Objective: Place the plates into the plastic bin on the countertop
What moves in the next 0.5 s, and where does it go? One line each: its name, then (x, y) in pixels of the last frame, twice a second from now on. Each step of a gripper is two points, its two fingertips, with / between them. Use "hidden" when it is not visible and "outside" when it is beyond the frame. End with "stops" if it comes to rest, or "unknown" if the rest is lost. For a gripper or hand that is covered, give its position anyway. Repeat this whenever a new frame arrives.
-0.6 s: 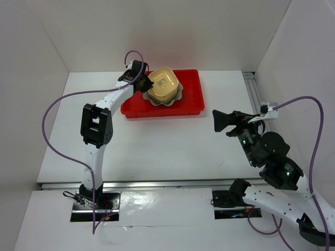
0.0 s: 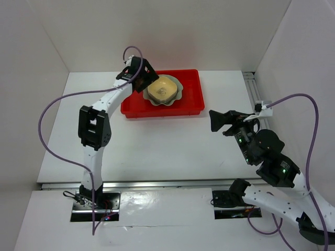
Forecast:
robot's left gripper: (144, 87)/(157, 77) (93, 80)/(112, 71)

